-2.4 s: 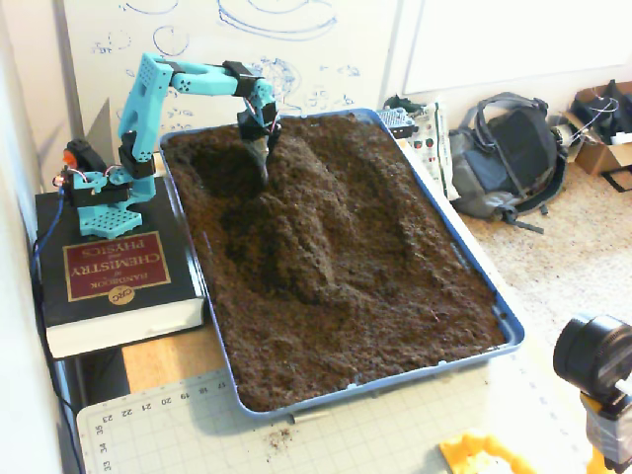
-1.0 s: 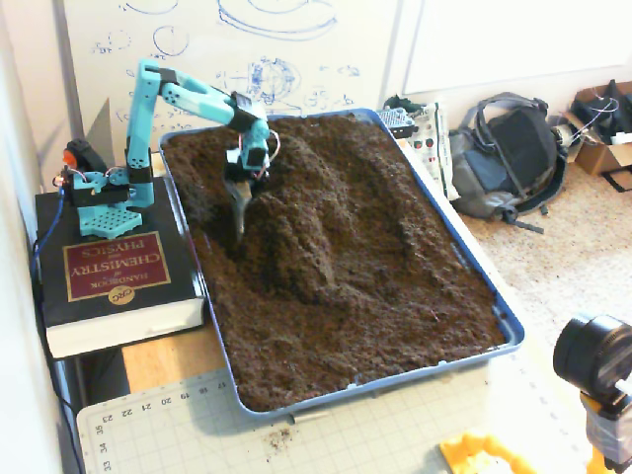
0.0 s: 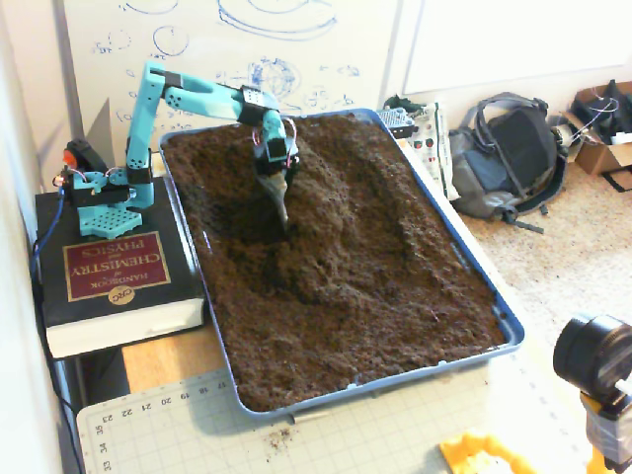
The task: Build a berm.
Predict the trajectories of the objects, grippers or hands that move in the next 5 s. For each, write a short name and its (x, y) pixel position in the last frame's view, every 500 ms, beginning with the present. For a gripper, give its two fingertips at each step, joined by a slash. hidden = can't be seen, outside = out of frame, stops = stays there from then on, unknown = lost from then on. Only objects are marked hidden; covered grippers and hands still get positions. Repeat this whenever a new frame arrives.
gripper with scoop: (286, 232)/(290, 195) (314, 194)/(301, 158) (246, 235)/(250, 196) (256, 248)/(261, 210) (266, 261)/(273, 224) (275, 270)/(283, 233) (294, 246)/(293, 208) (310, 223)/(301, 182) (276, 241)/(273, 198) (248, 275)/(252, 235) (264, 293)/(271, 256)

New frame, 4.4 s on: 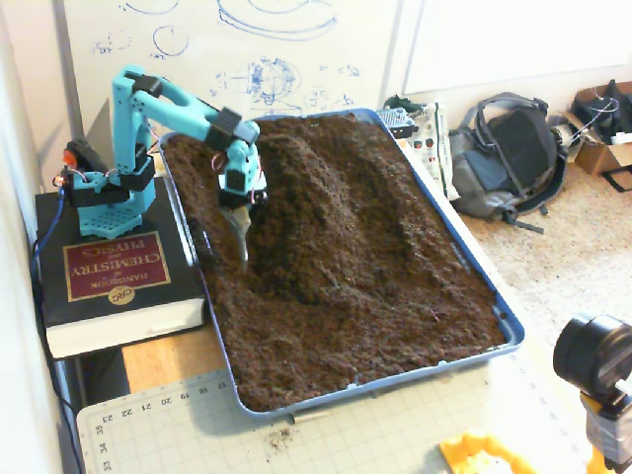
gripper with scoop: (245, 271)/(249, 230) (261, 291)/(267, 255) (278, 299)/(286, 263) (314, 285)/(313, 242) (337, 260)/(329, 217) (353, 227)/(338, 190) (272, 221)/(270, 178) (217, 230)/(215, 191) (219, 233)/(210, 195) (221, 235)/(208, 198) (222, 236)/(209, 200)

